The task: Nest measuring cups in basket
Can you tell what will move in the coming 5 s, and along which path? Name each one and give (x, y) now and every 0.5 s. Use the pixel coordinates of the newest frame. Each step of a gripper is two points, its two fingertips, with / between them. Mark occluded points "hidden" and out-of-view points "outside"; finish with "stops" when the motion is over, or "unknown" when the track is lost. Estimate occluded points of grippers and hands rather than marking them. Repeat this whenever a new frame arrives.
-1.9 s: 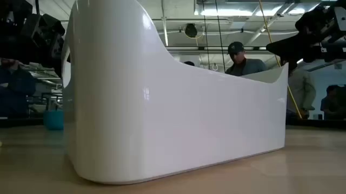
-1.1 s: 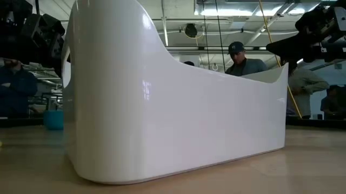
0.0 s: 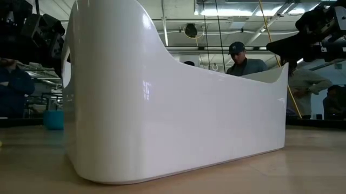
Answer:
robot's left gripper: (100, 67)/(99, 65) (100, 67)/(99, 64) (100, 67)/(99, 64) (101, 67)/(100, 64) (115, 47)/(114, 43) (142, 80)/(146, 76) (154, 108)/(159, 105) (154, 113)/(158, 112) (155, 113)/(156, 113) (161, 95)/(161, 95) (167, 77)/(167, 77)
robot's right gripper: (269, 53)/(269, 54) (269, 49)/(268, 50) (268, 49)/(268, 50) (264, 53)/(264, 53) (263, 52)/(261, 55) (263, 52)/(261, 55) (263, 51)/(261, 55) (263, 52)/(261, 55) (263, 52)/(261, 55) (255, 45)/(253, 48) (224, 53)/(222, 54)

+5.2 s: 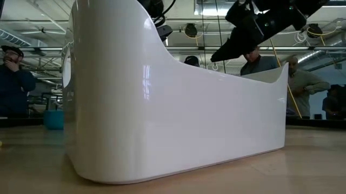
orange measuring cup: hidden hidden hidden hidden hidden (235, 66) hidden hidden (257, 68) (295, 73) (298, 88)
purple measuring cup: hidden hidden hidden hidden hidden hidden hidden (297, 115) (308, 117) (309, 118) (300, 117)
robot's left gripper: (168, 77)/(168, 76) (168, 76)/(168, 76) (168, 76)/(168, 76) (168, 76)/(168, 76) (166, 77)/(170, 74) (160, 51)/(163, 47) (167, 36)/(170, 31) stops
robot's right gripper: (214, 58)/(213, 60) (201, 70)/(200, 71) (196, 74)/(196, 74) (197, 76)/(197, 75) (201, 78)/(200, 77) (240, 60)/(236, 61) (267, 71)/(262, 73) (275, 81)/(270, 83) (278, 57)/(273, 60) (319, 54)/(312, 60) (322, 71)/(314, 75)

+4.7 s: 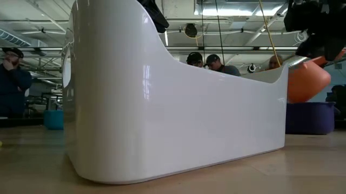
orange measuring cup: (308, 80) (291, 93) hidden hidden hidden hidden hidden hidden hidden hidden hidden
purple measuring cup: (309, 118) (294, 116) hidden hidden hidden hidden hidden hidden hidden hidden hidden
robot's right gripper: (329, 59)/(320, 65) (307, 76)/(299, 79) (252, 86)/(248, 88) (230, 100)/(226, 100) (237, 82)/(233, 81) (253, 95)/(250, 93) (259, 106)/(256, 104) (258, 113)/(255, 111) (259, 114)/(256, 113) (256, 114)/(254, 112) (246, 96)/(245, 96)

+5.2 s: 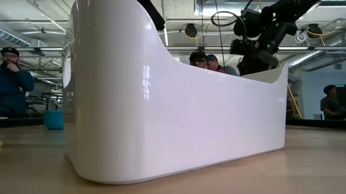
robot's left gripper: (167, 32)/(166, 28) (146, 61)/(146, 58) (121, 67)/(122, 62) (119, 72)/(120, 68) (105, 85)/(107, 82) (77, 104)/(79, 102) (71, 123)/(74, 123) (74, 124)/(74, 124) (118, 81)/(118, 81) (147, 70)/(148, 70) (156, 72)/(156, 72)
robot's right gripper: (240, 87)/(238, 87) (235, 81)/(231, 81) (233, 93)/(229, 92) (233, 99)/(228, 97) (234, 97)/(229, 95) (229, 66)/(224, 66) (229, 66)/(224, 66) (227, 65)/(223, 65) (208, 46)/(204, 48) (190, 42)/(187, 44) (186, 58)/(183, 58)

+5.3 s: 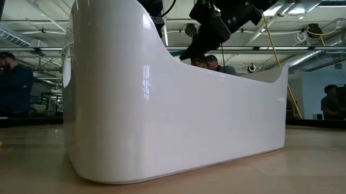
teal measuring cup: (166, 60) (176, 64) (186, 67) (191, 70) hidden hidden hidden hidden hidden hidden hidden
robot's left gripper: (156, 73)/(156, 72) (156, 73)/(156, 72) (154, 73)/(158, 69) (157, 41)/(160, 36) (163, 44)/(165, 39) (158, 67)/(161, 63) (152, 98)/(155, 96) (156, 108)/(159, 107) (153, 115)/(157, 115) (157, 117)/(157, 117) (154, 98)/(154, 98)
robot's right gripper: (186, 58)/(184, 59) (186, 58)/(185, 59) (191, 63)/(189, 63) (220, 67)/(217, 68) (226, 82)/(225, 82) (224, 76)/(222, 77) (222, 70)/(220, 71) (222, 70)/(220, 71) (221, 70)/(220, 71) (221, 70)/(220, 71) (213, 58)/(212, 59)

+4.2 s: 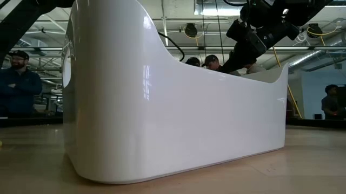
robot's left gripper: (155, 115)/(157, 115) (156, 114)/(156, 114) (155, 93)/(155, 93) (157, 92)/(157, 92) (160, 91)/(160, 91) (161, 90)/(161, 90) (162, 90)/(162, 90) (161, 91)/(163, 89) (155, 66)/(157, 64) (143, 60)/(145, 58) (143, 70)/(145, 68)
robot's right gripper: (221, 70)/(220, 71) (221, 70)/(220, 71) (204, 63)/(203, 63) (187, 83)/(188, 81) (183, 96)/(184, 92) (185, 96)/(185, 93) (185, 96)/(185, 94) (189, 95)/(189, 94) (196, 83)/(195, 83) (232, 82)/(227, 83) (233, 99)/(228, 99)

